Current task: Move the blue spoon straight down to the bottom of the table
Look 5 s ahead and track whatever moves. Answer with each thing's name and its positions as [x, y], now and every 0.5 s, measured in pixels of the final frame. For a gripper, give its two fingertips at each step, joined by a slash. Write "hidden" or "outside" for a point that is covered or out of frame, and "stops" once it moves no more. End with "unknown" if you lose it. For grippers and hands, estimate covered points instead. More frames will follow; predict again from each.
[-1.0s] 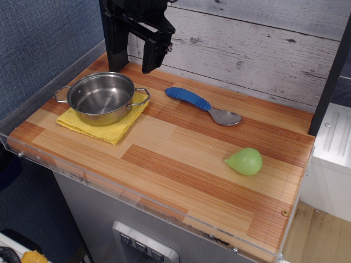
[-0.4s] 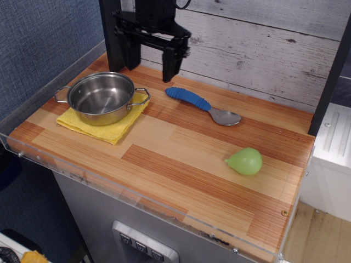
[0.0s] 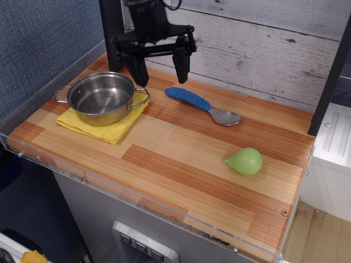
blue-handled spoon: [203, 106] [203, 106] [203, 106] [203, 106] [203, 106] [204, 106] [206, 106] [213, 101] [210, 78] [168, 82] [123, 115]
black robot gripper: [143, 87]/[183, 83] [155, 95]/[194, 86] [182, 97]/[217, 87] [181, 101]/[211, 84] [180, 107]/[207, 90] [189, 112]/[207, 101] [193, 111]/[207, 102] [200, 107]/[215, 98] [196, 87]/[212, 76] [155, 91]/[173, 79] [111, 124]/[132, 112]

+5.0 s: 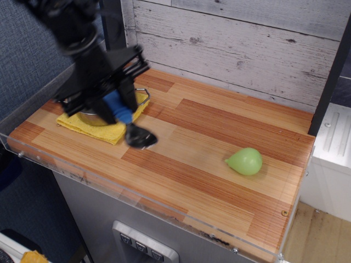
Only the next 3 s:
blue-handled spoon: [123, 115] [128, 137] [142, 152] [150, 160] [146, 164] [149, 173] [149, 173]
black robot gripper: [111, 124]/[132, 112] [114, 145]/[135, 133] [128, 158]/[146, 146] [137, 166]/[154, 154] [133, 172]/[149, 159] [126, 182]/[156, 155] [127, 176]/[161, 149]

